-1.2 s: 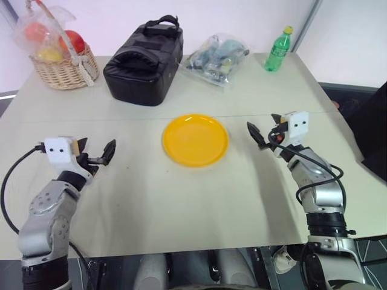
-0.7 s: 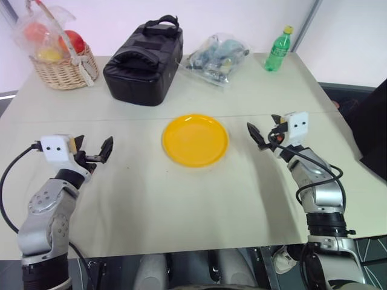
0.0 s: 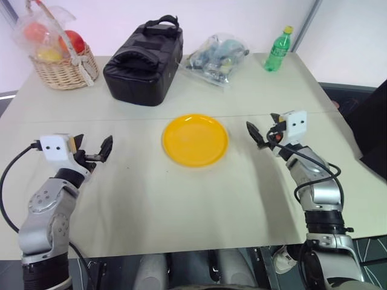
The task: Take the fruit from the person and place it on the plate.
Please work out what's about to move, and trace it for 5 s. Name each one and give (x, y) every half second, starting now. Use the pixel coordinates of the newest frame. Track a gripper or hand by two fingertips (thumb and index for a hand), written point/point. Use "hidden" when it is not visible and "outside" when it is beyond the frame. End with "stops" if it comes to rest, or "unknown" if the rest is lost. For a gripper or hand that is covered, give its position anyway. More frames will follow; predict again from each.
red pomegranate: hidden hidden (186, 60) (189, 65) (191, 68) (192, 70) (197, 71) (199, 77) (195, 95) (194, 123) (197, 132)
left gripper: (83, 134)/(112, 135) (83, 133)/(112, 134) (83, 132)/(111, 134) (85, 126)/(112, 132) (88, 119)/(112, 131) (92, 117)/(115, 131) (95, 122)/(118, 134) (96, 124)/(119, 136) (101, 119)/(123, 134) (114, 115)/(135, 133) (117, 118)/(138, 136)
right gripper: (246, 121)/(270, 114) (244, 122)/(268, 114) (243, 121)/(267, 114) (244, 122)/(267, 113) (244, 123)/(267, 112) (221, 104)/(242, 87) (200, 84)/(221, 69) (191, 85)/(211, 71) (189, 100)/(206, 88) (187, 127)/(202, 114) (190, 123)/(208, 108)
person's hand: outside outside (188, 42)/(192, 79) (190, 47)/(195, 83) (192, 51)/(196, 86) (193, 53)/(197, 88) (199, 53)/(201, 87) (207, 57)/(210, 83) (242, 71)/(248, 83) (351, 108)/(357, 111) outside

